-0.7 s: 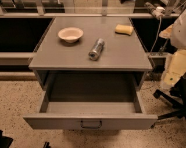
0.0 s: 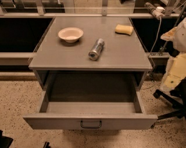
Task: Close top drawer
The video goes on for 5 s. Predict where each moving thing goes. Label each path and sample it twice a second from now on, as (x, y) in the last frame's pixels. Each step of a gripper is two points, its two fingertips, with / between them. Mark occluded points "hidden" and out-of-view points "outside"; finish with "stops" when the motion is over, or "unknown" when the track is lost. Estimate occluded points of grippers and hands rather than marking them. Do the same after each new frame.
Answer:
grey top drawer with black handle: (91, 100) (91, 100) (91, 100) (91, 100) (91, 100) (91, 100) (91, 100) (91, 100) (91, 100) (90, 97) (91, 94)
robot gripper with yellow fingers: (161, 38)/(164, 90) (155, 57)/(156, 99) (150, 77)/(148, 109) (147, 86)/(146, 101) (147, 94)/(148, 97) (148, 114)/(148, 116) (145, 121)/(145, 124) (140, 123)/(140, 125) (135, 125)/(135, 127) (127, 114)/(127, 117) (119, 106)/(119, 109)

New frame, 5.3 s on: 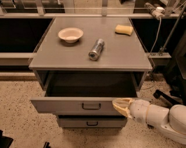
grey top drawer with black handle: (91, 92) (91, 92) (91, 91) (91, 88) (91, 86) stops
robot gripper with yellow fingers: (113, 101)/(113, 103) (112, 103)/(112, 105) (110, 104)/(110, 107) (110, 96)/(110, 98) (108, 89)/(108, 91) (107, 85)/(107, 87) (110, 86)/(110, 88) (118, 88)/(117, 90) (123, 88)/(123, 90) (125, 86)/(120, 94) (134, 79)/(116, 103)

